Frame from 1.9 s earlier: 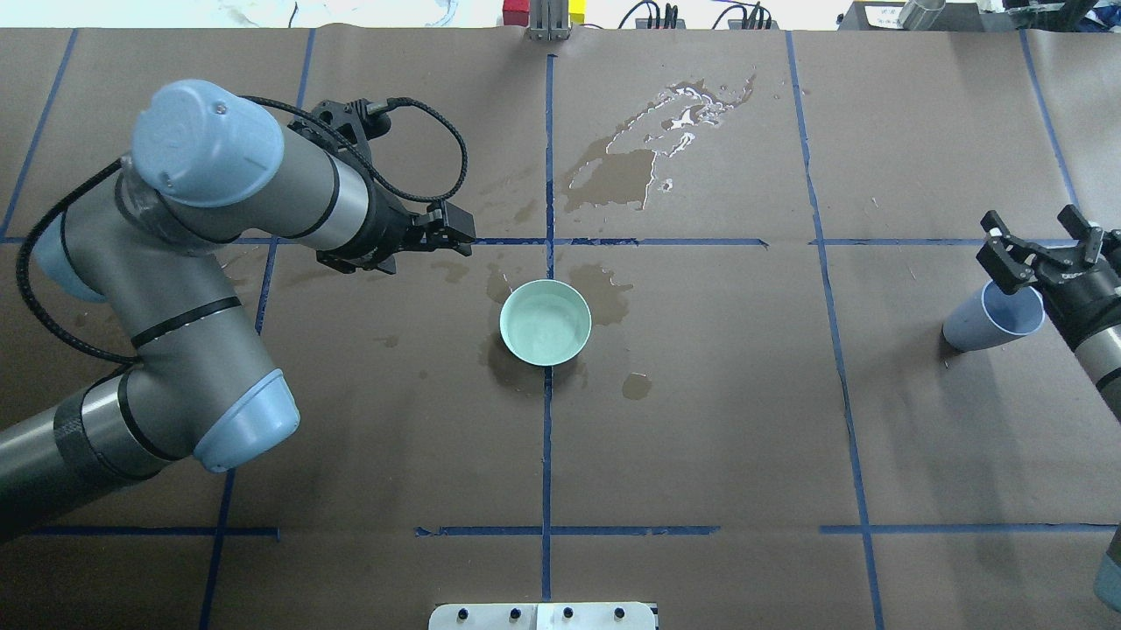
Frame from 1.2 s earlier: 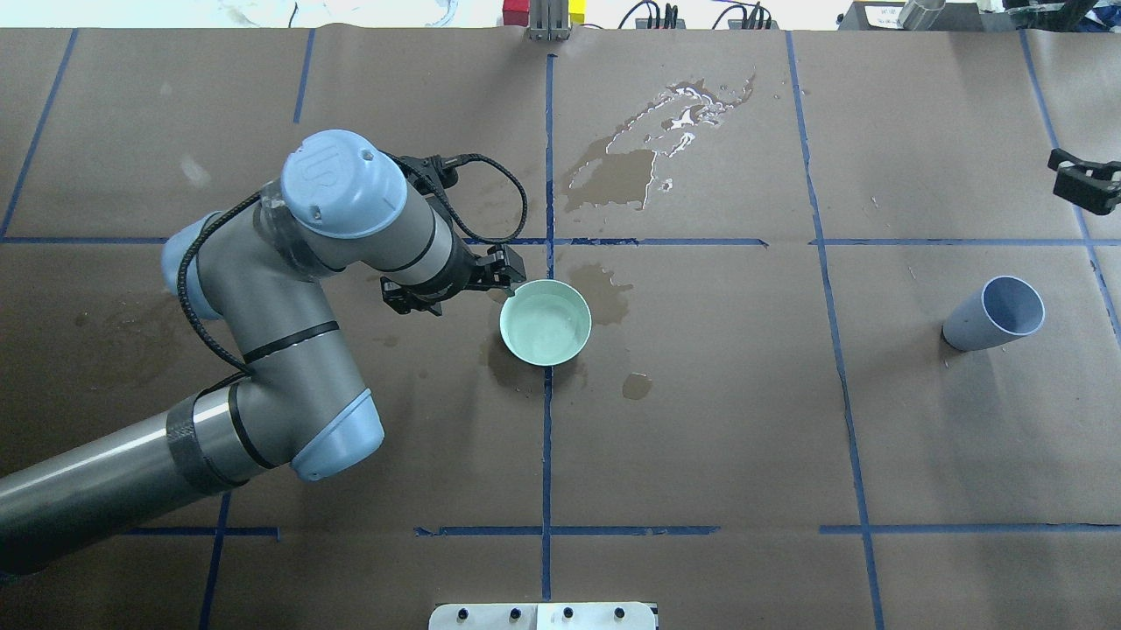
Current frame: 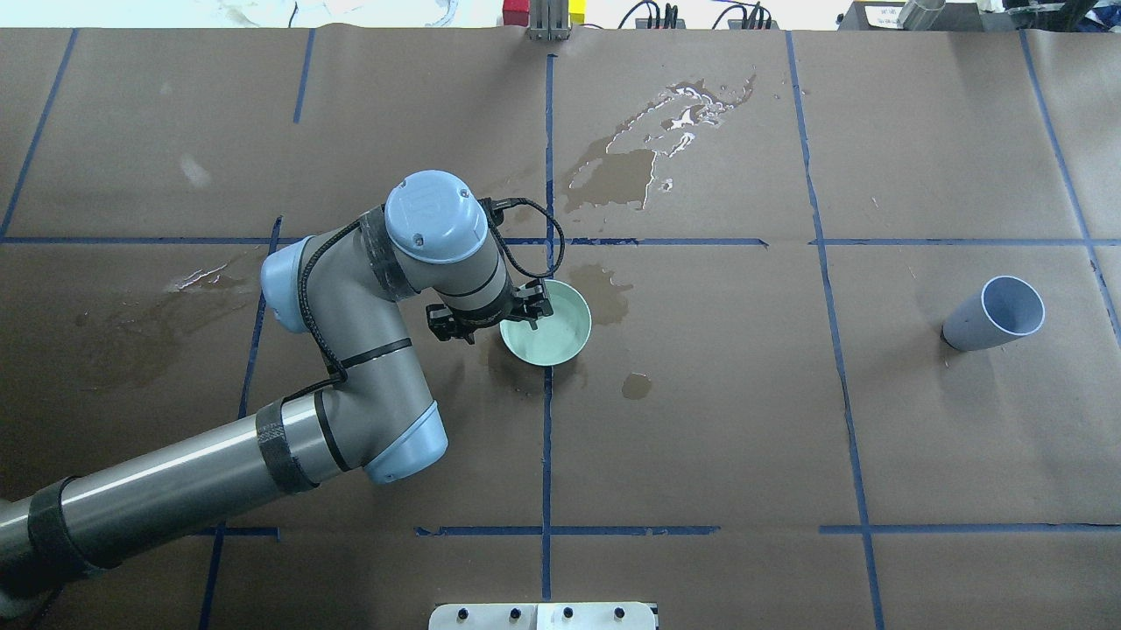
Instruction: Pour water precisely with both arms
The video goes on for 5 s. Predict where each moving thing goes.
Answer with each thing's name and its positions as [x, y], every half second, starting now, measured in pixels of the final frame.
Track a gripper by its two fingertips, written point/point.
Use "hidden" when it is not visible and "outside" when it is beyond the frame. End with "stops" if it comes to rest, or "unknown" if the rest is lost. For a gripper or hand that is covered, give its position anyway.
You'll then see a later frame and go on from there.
pale green bowl: [545, 322] [545, 322] [545, 321] [530, 311] [463, 293] [360, 295] [233, 308] [131, 337] [86, 353] [77, 350] [85, 335]
robot's left gripper: [473, 336]/[531, 323] [484, 344]/[525, 335] [501, 344]/[509, 342] [496, 315]/[498, 314] [428, 302]/[430, 302] [324, 299]/[326, 299] [199, 306]/[201, 306] [93, 335]/[94, 336] [52, 354]/[54, 354] [46, 344]/[47, 345] [51, 328]/[53, 329]

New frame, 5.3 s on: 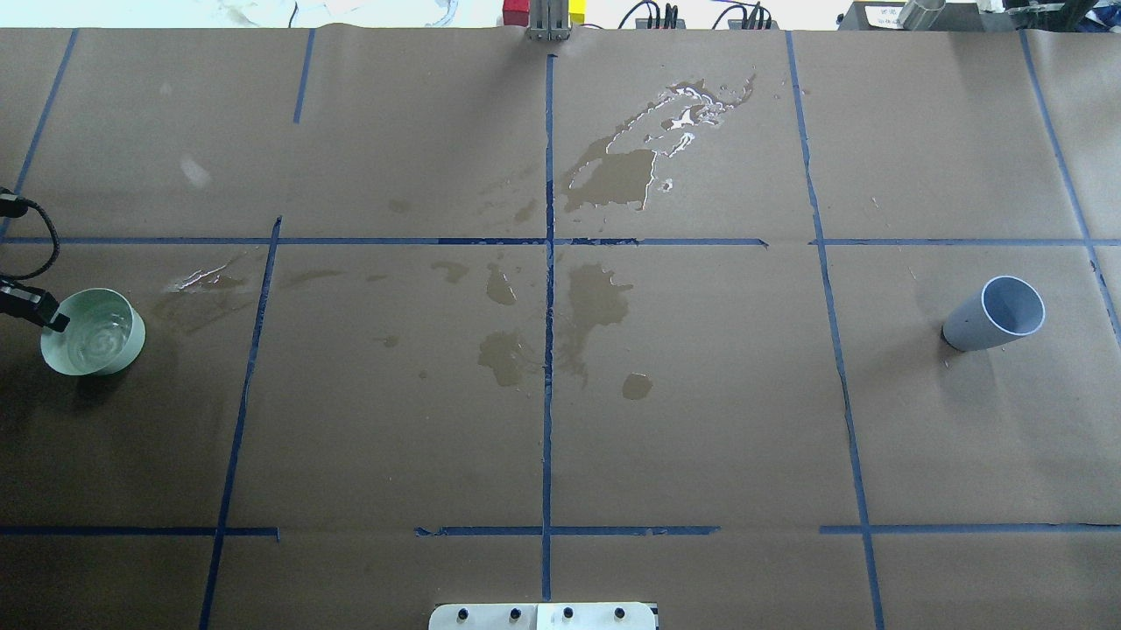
robot's left gripper: [52, 323]/[61, 325] [8, 291]/[56, 300] outside outside outside outside outside outside outside outside outside

